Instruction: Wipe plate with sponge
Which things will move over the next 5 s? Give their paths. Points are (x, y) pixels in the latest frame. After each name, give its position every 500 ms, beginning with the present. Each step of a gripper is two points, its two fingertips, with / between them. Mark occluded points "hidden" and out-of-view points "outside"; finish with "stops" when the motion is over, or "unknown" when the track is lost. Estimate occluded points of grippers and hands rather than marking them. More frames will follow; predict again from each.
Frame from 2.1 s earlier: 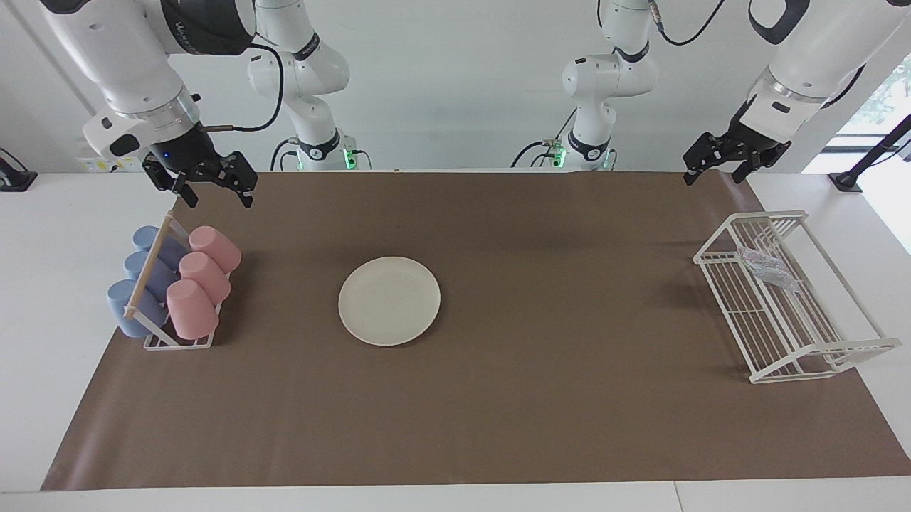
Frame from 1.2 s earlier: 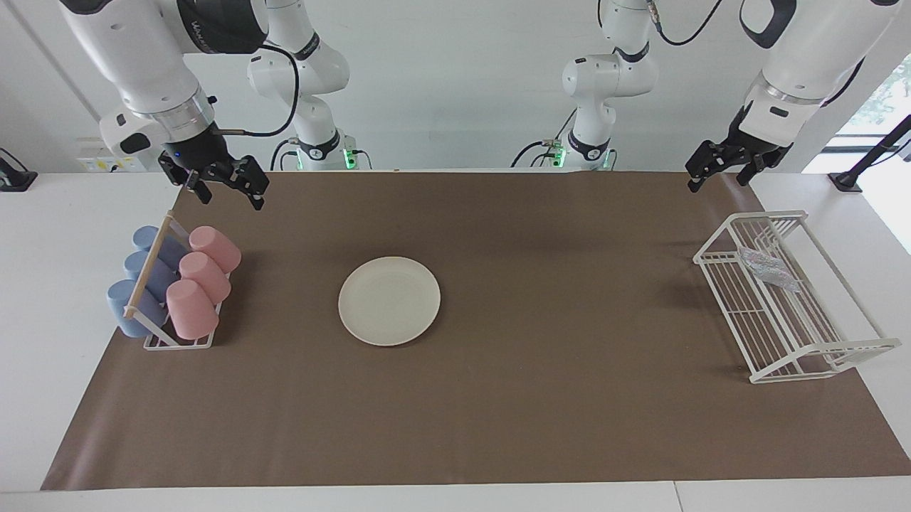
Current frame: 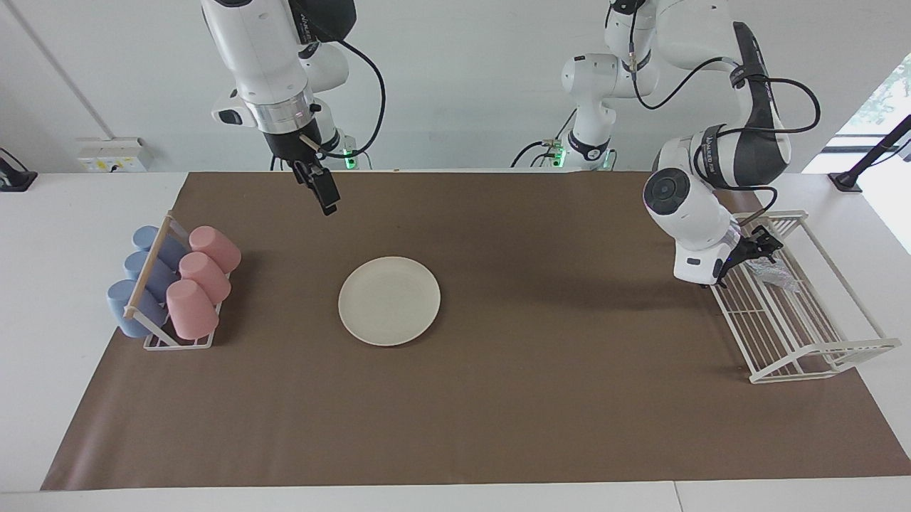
silvery mesh sponge: (769, 269) (769, 269) (769, 269) (776, 272) (781, 267) (727, 253) (658, 233) (615, 216) (560, 199) (531, 196) (519, 194)
robot's left gripper: (727, 283)/(771, 259) (734, 282)/(778, 258) (744, 280)/(770, 264) (758, 273)/(760, 271) (773, 260)/(775, 258) (716, 240)/(718, 239) (666, 232)/(667, 232) (621, 210)/(622, 211) (572, 191)/(572, 192) (541, 190)/(541, 192) (533, 186)/(532, 187)
robot's right gripper: (305, 183)/(331, 212) (347, 182)/(365, 215) (398, 195)/(411, 232) (431, 188)/(444, 225) (437, 186)/(450, 222) (439, 185)/(453, 221) (446, 181)/(459, 217) (455, 177)/(467, 214) (487, 180)/(495, 213) (510, 175)/(515, 207) (513, 175)/(518, 207)

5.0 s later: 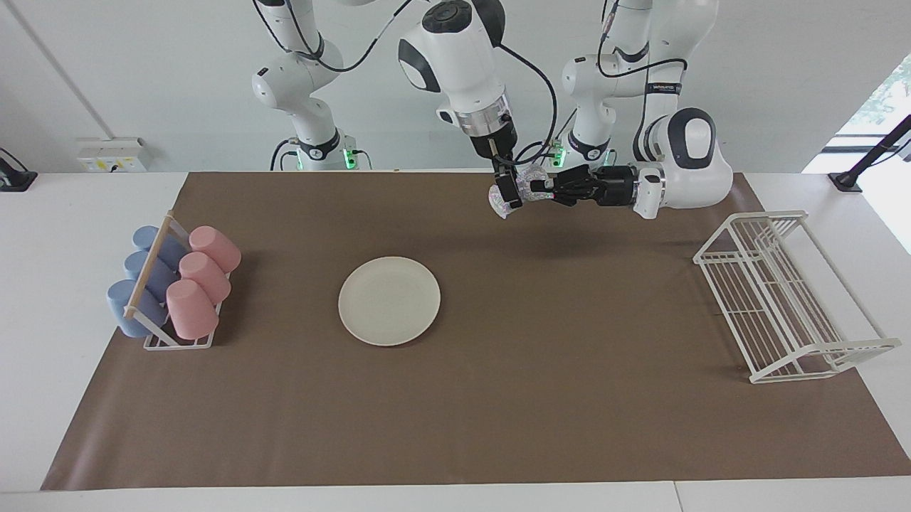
silvery mesh sponge: (518, 193) (518, 193) (515, 195) (489, 217) (433, 272) (416, 284) (403, 293) (386, 302) (384, 304) (402, 299) (385, 305)
robot's left gripper: (533, 186)/(532, 187) (533, 186)/(532, 187) (533, 182)/(531, 189) (542, 174)/(534, 195) (539, 183)/(536, 203) (545, 206)/(556, 224) (567, 223)/(592, 238) (575, 227)/(603, 242) (578, 232)/(605, 243) stops
robot's right gripper: (513, 176)/(518, 207) (516, 190)/(518, 201) (516, 194)/(517, 198) (477, 222)/(478, 226) (425, 277)/(427, 281) (409, 286)/(411, 289) (401, 293)/(403, 297) (380, 305)/(382, 309) (372, 308)/(374, 311) (405, 297)/(407, 301) (373, 309)/(375, 313)

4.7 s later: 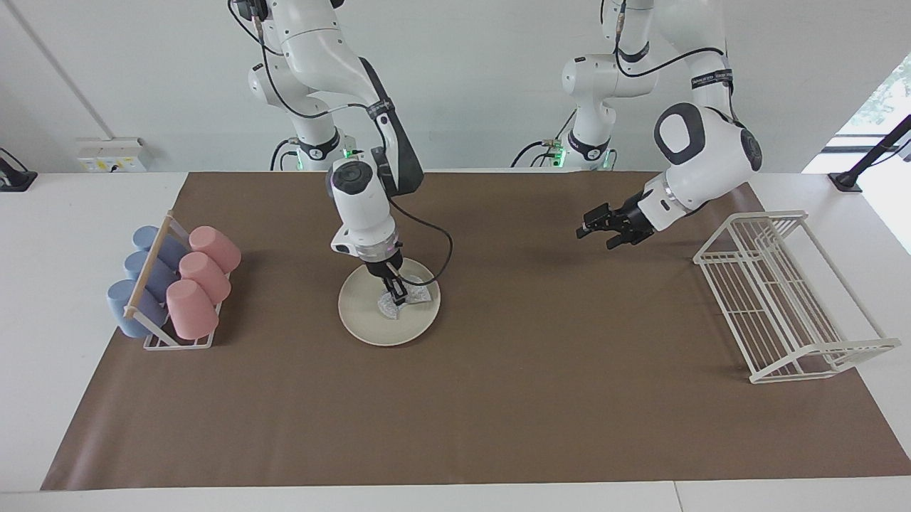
silvery mesh sponge: (404, 299) (375, 308) (399, 300) (412, 294) (427, 283) (452, 243) (471, 206) (474, 202) stops
robot's left gripper: (579, 236)/(607, 246) (580, 237)/(608, 247) (581, 238)/(608, 248) (581, 238)/(608, 248) (579, 239)/(606, 248) (558, 216)/(571, 232) (538, 189)/(541, 210) (503, 178)/(507, 201) (488, 181)/(492, 199) (483, 189)/(483, 190) (484, 189)/(484, 191)
robot's right gripper: (398, 300)/(400, 303) (370, 310)/(372, 314) (394, 301)/(396, 305) (405, 297)/(407, 300) (420, 291)/(422, 295) (452, 248)/(453, 253) (467, 203)/(469, 207) (469, 205)/(471, 210) (469, 205)/(471, 210) (468, 206)/(470, 210) (467, 201)/(475, 218)

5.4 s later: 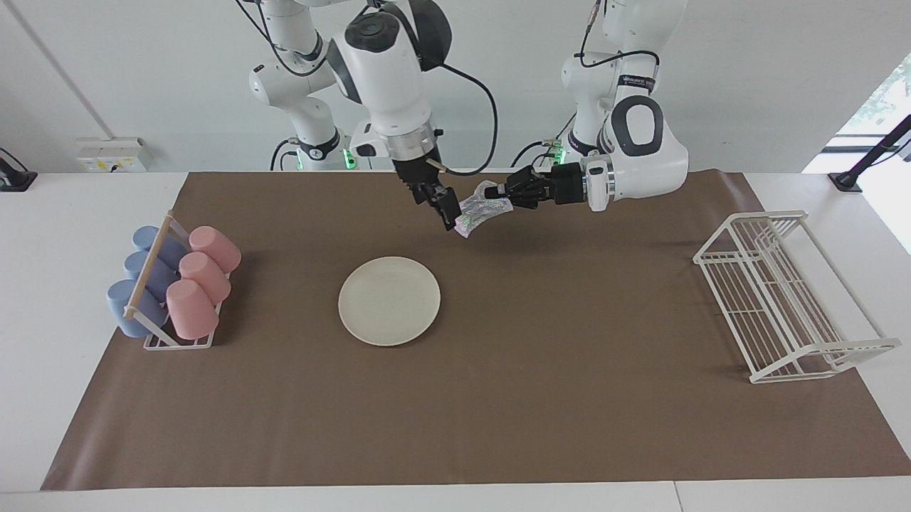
silvery mesh sponge: (481, 209) (502, 224) (523, 236) (543, 242) (565, 247) (612, 240) (684, 223) (751, 219) (780, 245) (786, 271) (779, 274)
robot's left gripper: (488, 194)/(488, 195) (511, 210)/(512, 211) (526, 222)/(527, 222) (544, 228)/(546, 228) (560, 234)/(562, 234) (601, 223)/(604, 222) (675, 206)/(677, 204) (738, 199)/(741, 197) (766, 228)/(769, 226) (768, 260)/(771, 258) (753, 261)/(755, 259)
robot's right gripper: (420, 205)/(448, 228) (315, 221)/(355, 230) (257, 220)/(301, 220) (224, 221)/(272, 217) (217, 224)/(266, 219) (204, 214)/(256, 211) (193, 210)/(246, 208) (190, 212)/(243, 210) stops

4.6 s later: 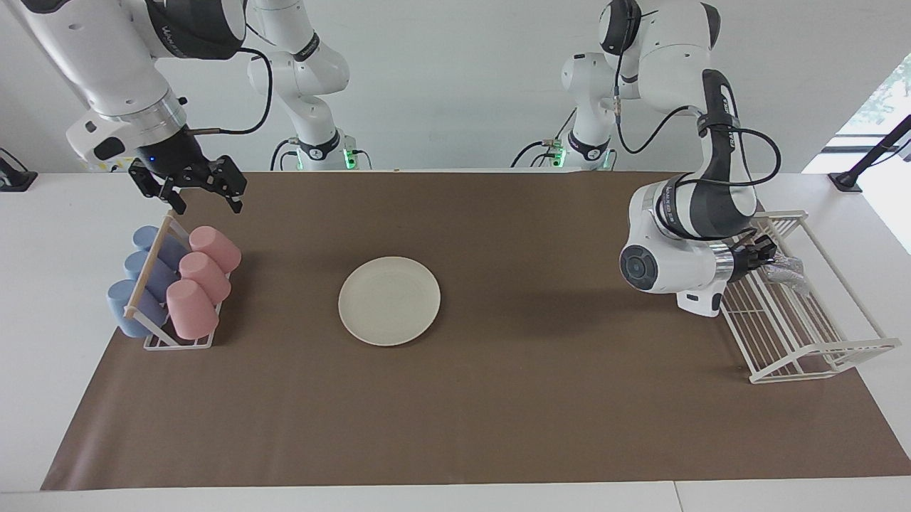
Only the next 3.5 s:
robot's left gripper: (767, 260)/(770, 258) (753, 261)/(755, 259) (748, 270)/(764, 256) (739, 279)/(774, 248) (741, 266)/(780, 233) (734, 230)/(777, 201) (708, 186)/(751, 171) (682, 192)/(724, 187)

